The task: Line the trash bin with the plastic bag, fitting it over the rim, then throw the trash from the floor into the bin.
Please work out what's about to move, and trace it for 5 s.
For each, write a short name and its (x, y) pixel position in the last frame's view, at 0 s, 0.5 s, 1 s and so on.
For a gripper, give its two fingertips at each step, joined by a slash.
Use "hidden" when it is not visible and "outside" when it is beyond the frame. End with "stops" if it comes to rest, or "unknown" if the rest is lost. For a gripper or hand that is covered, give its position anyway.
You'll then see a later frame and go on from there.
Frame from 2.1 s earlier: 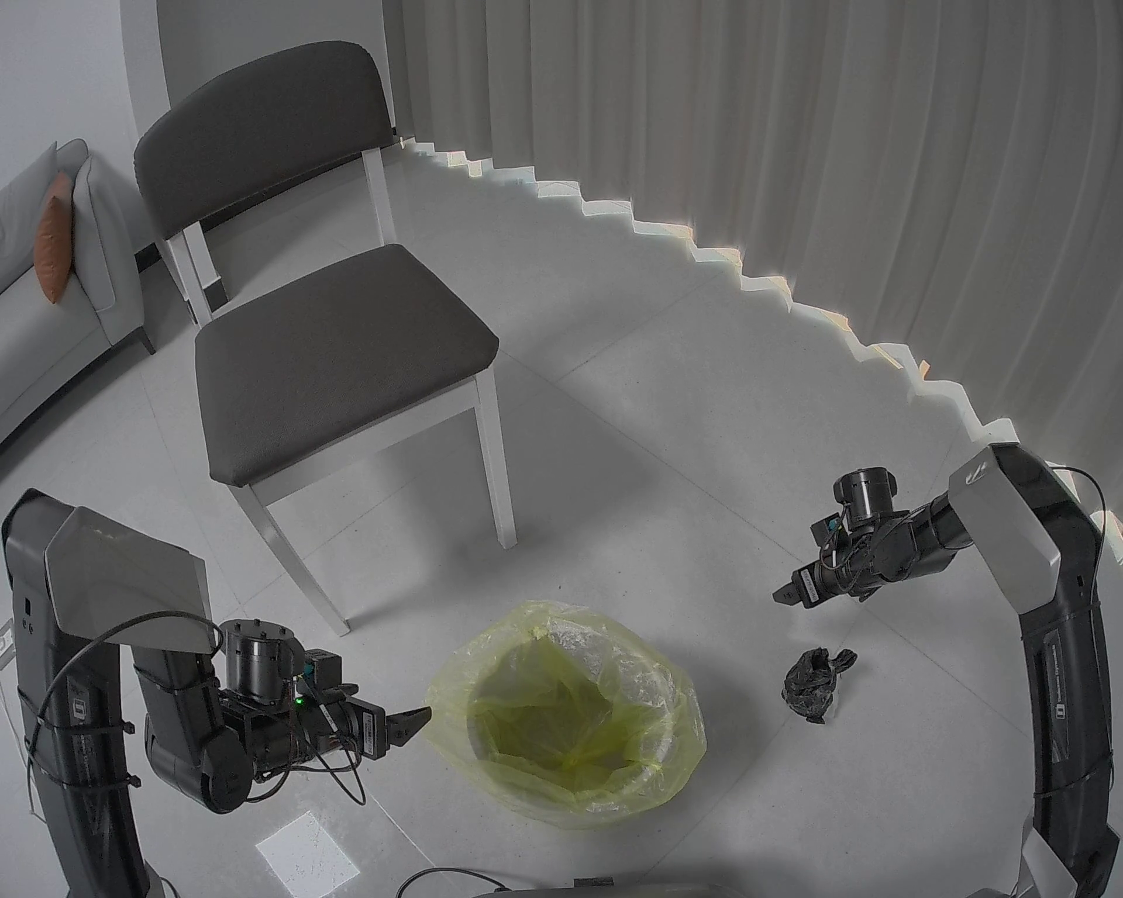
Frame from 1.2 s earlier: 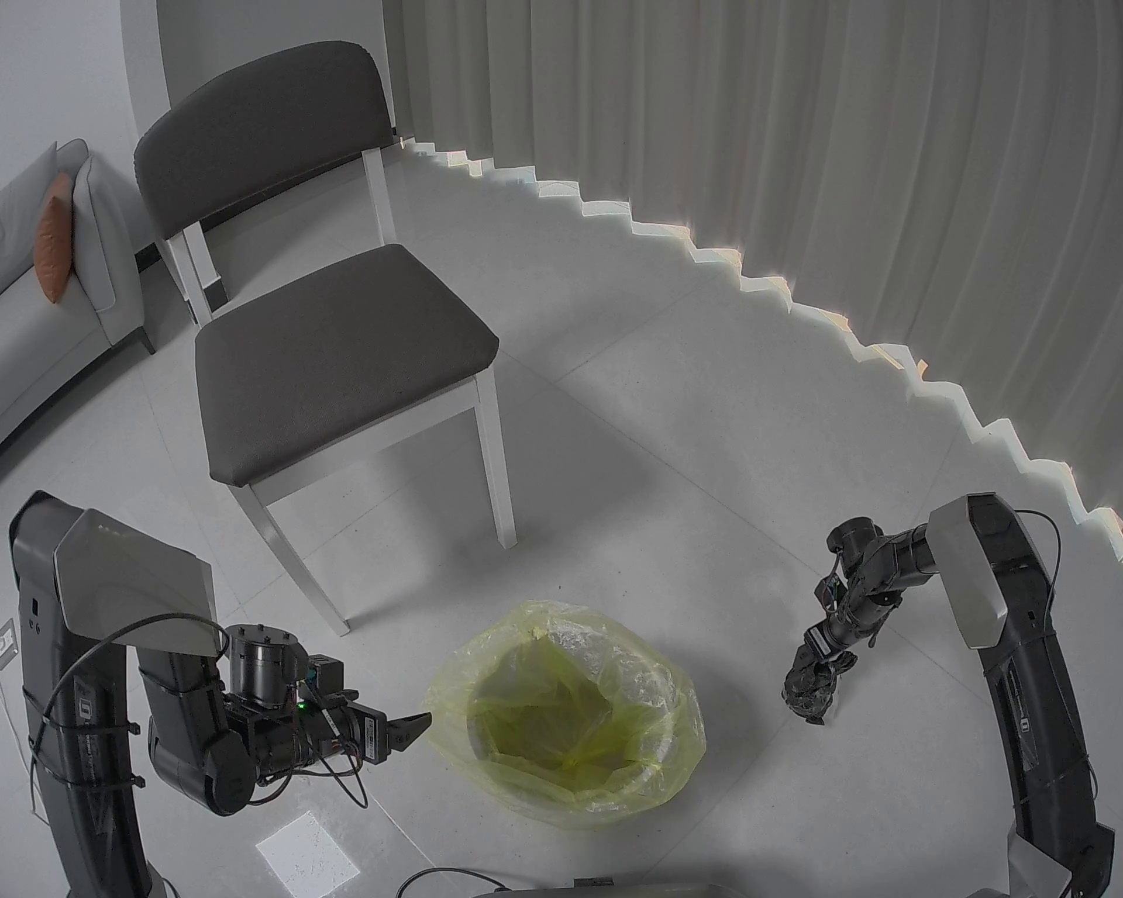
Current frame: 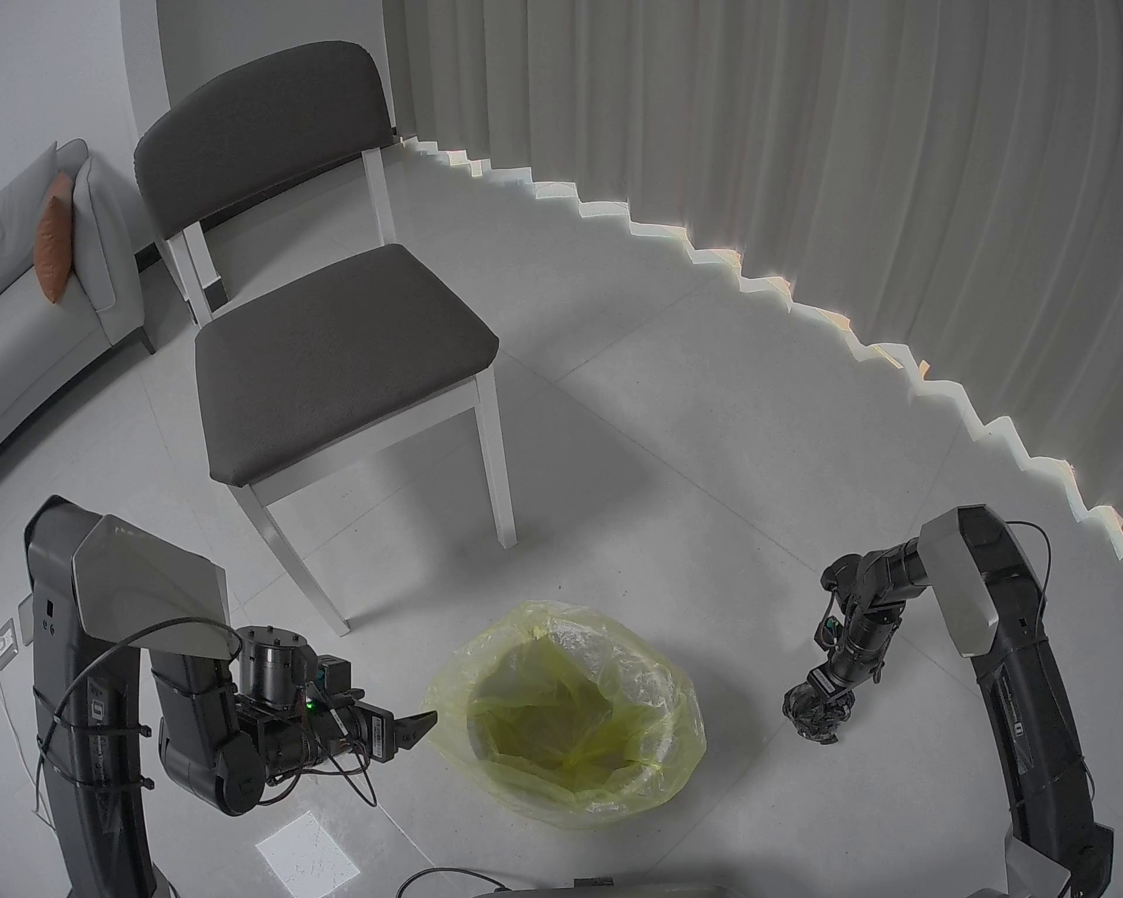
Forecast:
yellow plastic bag: (567, 714) (567, 714) (567, 714) (567, 714) (567, 714) (568, 715) (566, 710) (561, 682) stops
crumpled black trash: (816, 709) (790, 582) (612, 602) (584, 687) (591, 732) (593, 753) (587, 753) (583, 726) (583, 719) stops
robot's left gripper: (367, 697)/(436, 721) (362, 682)/(432, 704) (352, 672)/(424, 691) (342, 673)/(414, 692) (340, 675)/(413, 695) (340, 678)/(413, 697) (333, 698)/(406, 720) (331, 681)/(404, 701) stops
robot's right gripper: (829, 705)/(831, 704) (817, 577)/(820, 575) (659, 608)/(662, 605) (588, 708)/(591, 705) (569, 742)/(628, 676) (549, 741)/(609, 672) (547, 784)/(604, 711) (529, 785)/(585, 712) (541, 738)/(598, 675) (589, 752)/(643, 693) (595, 765)/(646, 705)

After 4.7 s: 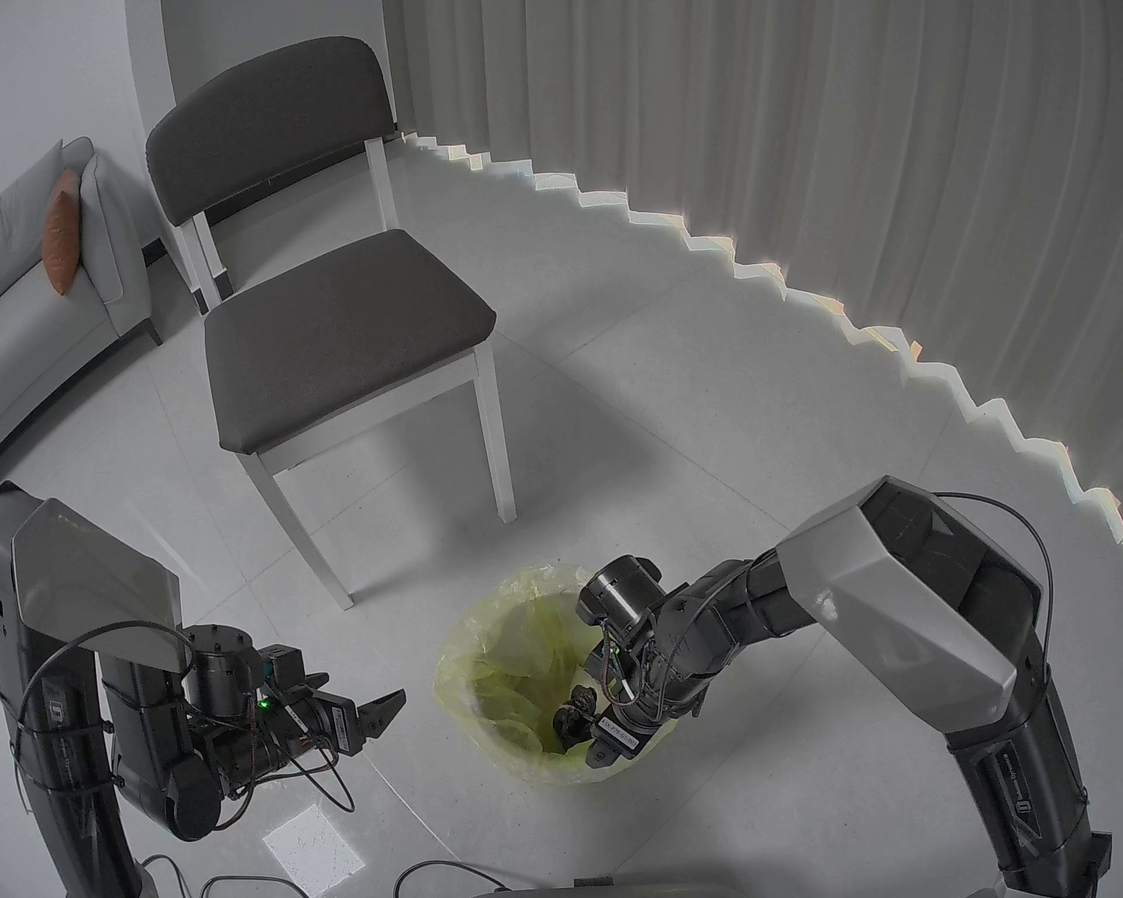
yellow plastic bag: (560, 675) (558, 677) (556, 679) (554, 682) (553, 687) (555, 693) (560, 696) (560, 700) stops
crumpled black trash: (579, 719) (572, 719) (564, 719) (555, 719) stops
robot's left gripper: (330, 682)/(404, 701) (332, 682)/(405, 701) (333, 682)/(406, 701) (336, 685)/(409, 704) (337, 686)/(411, 704) (341, 686)/(415, 705) (346, 688)/(421, 708) (350, 687)/(424, 707) (357, 685)/(434, 706) (356, 668)/(432, 686) (290, 590)/(366, 598)
robot's right gripper: (594, 760)/(647, 700) (597, 767)/(644, 711) (623, 747)/(625, 744) (620, 789)/(622, 785) (615, 807)/(617, 803) (613, 816)/(615, 813) (614, 833)/(616, 829) (585, 876)/(614, 812) (551, 843)/(599, 760) (567, 776)/(626, 691) (783, 571)/(859, 516)

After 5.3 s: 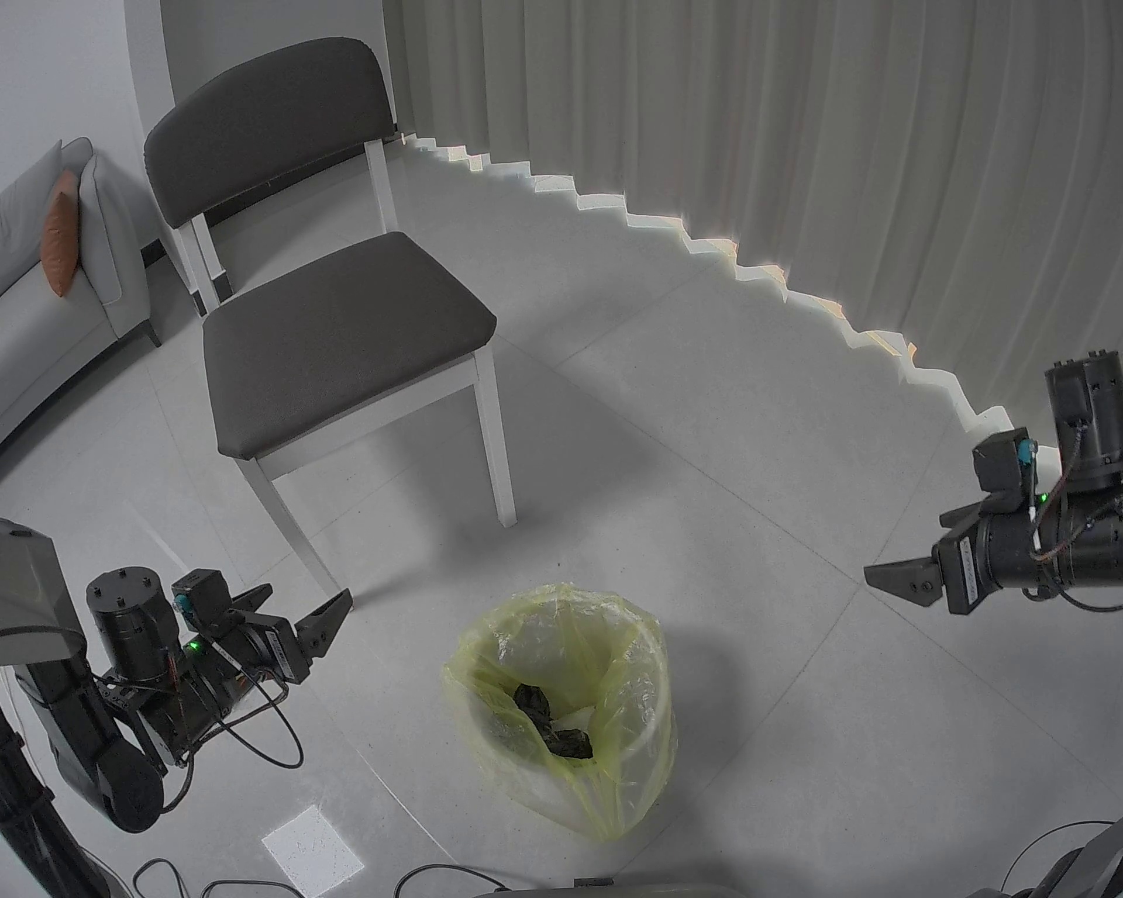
robot's left gripper: (275, 593)/(351, 603) (326, 626)/(407, 645) (284, 624)/(365, 635) (262, 613)/(338, 615) (262, 613)/(338, 615) (268, 621)/(344, 623) (269, 623)/(345, 625) (269, 622)/(345, 623) (271, 621)/(347, 622) (275, 627)/(350, 628) (317, 668)/(396, 675)
robot's right gripper: (870, 573)/(943, 524) (708, 643)/(793, 582) (540, 713)/(613, 649) (493, 723)/(555, 666) (497, 747)/(556, 692) (492, 760)/(540, 712) (502, 755)/(505, 752) (472, 789)/(474, 786) (465, 784)/(467, 781) (439, 808)/(492, 744) (468, 785)/(526, 722)

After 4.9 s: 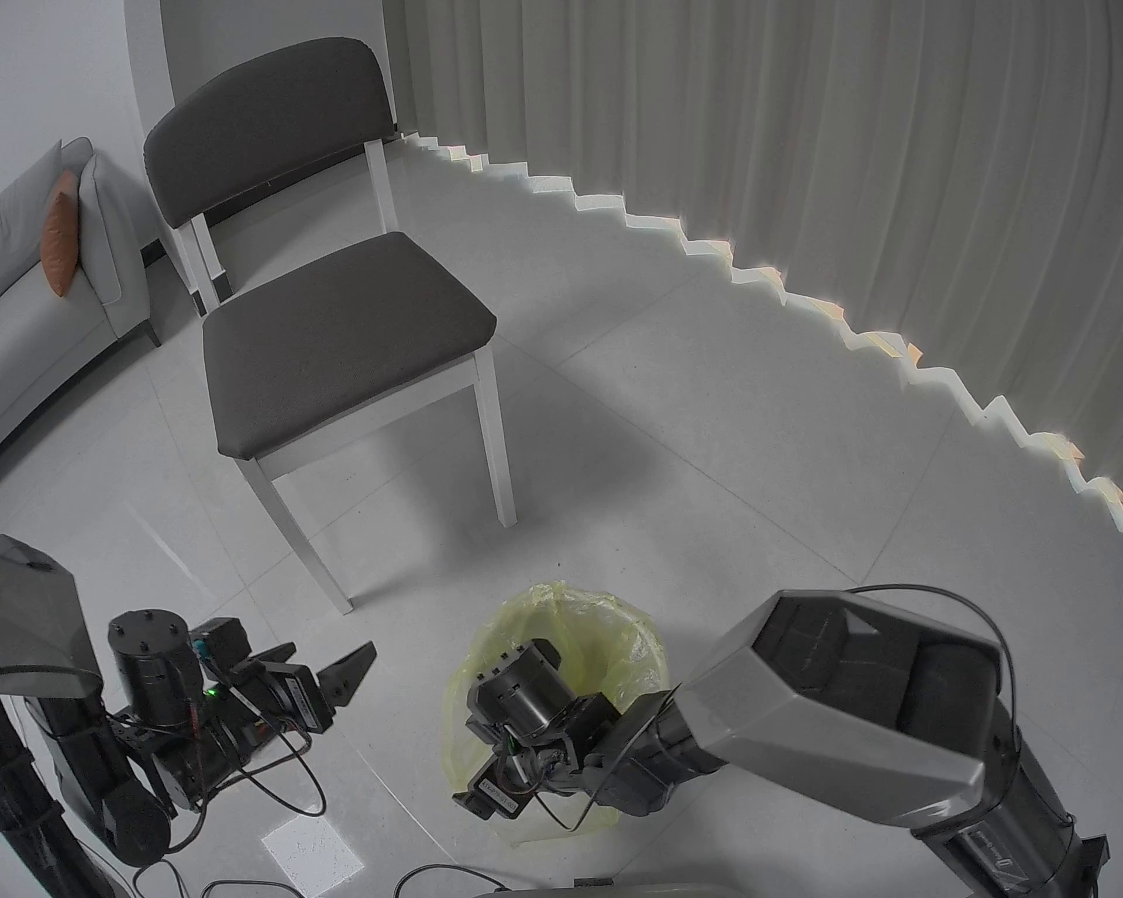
robot's left gripper: (299, 652)/(376, 657) (391, 728)/(469, 751) (392, 762)/(465, 794) (377, 691)/(450, 713) (374, 694)/(446, 723) (297, 599)/(372, 619) (213, 603)/(286, 618) (107, 688)/(167, 734) (95, 774)/(167, 829) (44, 753)/(118, 780) (50, 754)/(125, 784)
robot's right gripper: (460, 792)/(515, 730) (527, 710)/(603, 643) (634, 652)/(715, 592) (668, 632)/(746, 579) (717, 630)/(794, 578) (861, 592)/(936, 551) (987, 620)/(1050, 582) (1040, 735)/(1092, 683) (1022, 826)/(1072, 756) (1076, 736)/outside (1073, 739)/outside

